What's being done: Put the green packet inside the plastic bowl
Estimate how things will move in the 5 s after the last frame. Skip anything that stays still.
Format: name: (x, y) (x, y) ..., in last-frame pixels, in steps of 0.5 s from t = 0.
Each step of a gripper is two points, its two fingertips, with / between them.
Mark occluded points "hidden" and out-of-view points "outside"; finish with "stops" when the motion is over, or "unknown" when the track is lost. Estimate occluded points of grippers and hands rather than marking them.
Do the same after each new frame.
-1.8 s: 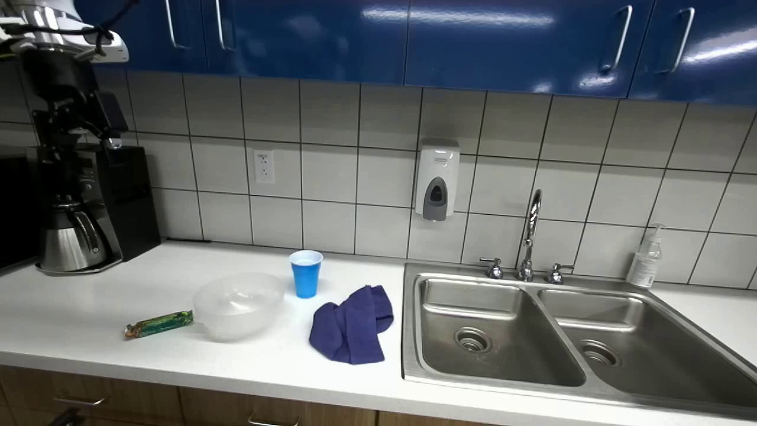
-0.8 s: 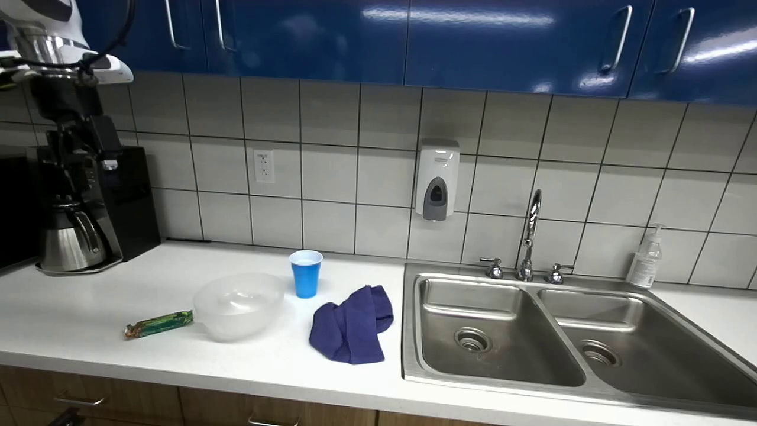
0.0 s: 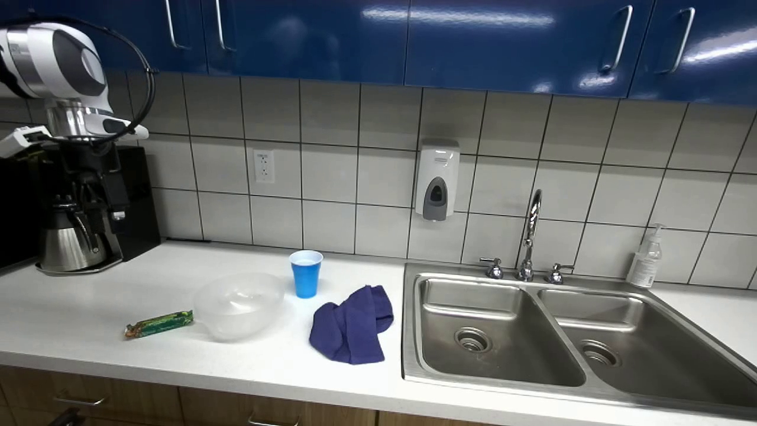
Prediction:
gripper: (122, 232)/(99, 233) (139, 256)/(117, 255) (145, 280)/(124, 279) (149, 289)/(129, 288) (154, 295)/(136, 292) (158, 305)/(141, 301) (160, 313)/(143, 308) (163, 318)/(147, 313) (166, 324)/(151, 317) (164, 326)/(154, 321) (165, 324)/(158, 321)

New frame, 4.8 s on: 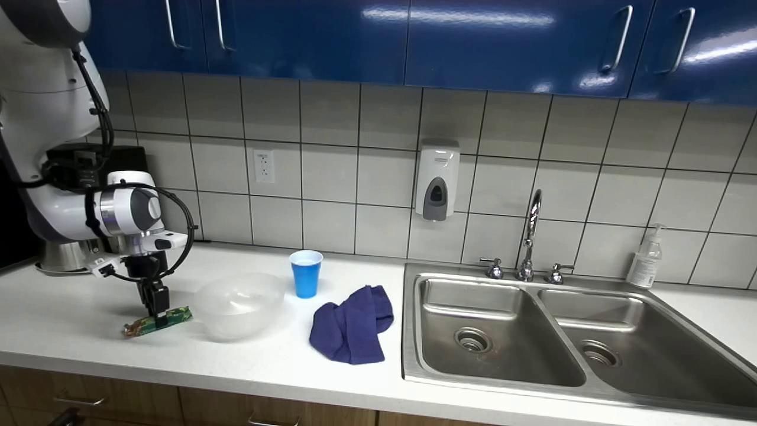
green snack packet: (157, 322) (162, 311) (156, 277) (164, 263) (175, 265) (204, 274) (218, 282) (230, 290) (234, 314) (235, 321) (235, 321)
gripper: (163, 325)/(157, 321) (168, 315)/(161, 311) (162, 281)/(155, 277) (169, 265)/(162, 262) (180, 269)/(175, 265) (208, 279)/(205, 274) (230, 285)/(227, 279) (233, 293)/(229, 288) (238, 292)/(229, 283) (234, 283)/(222, 273) (198, 256)/(177, 248)

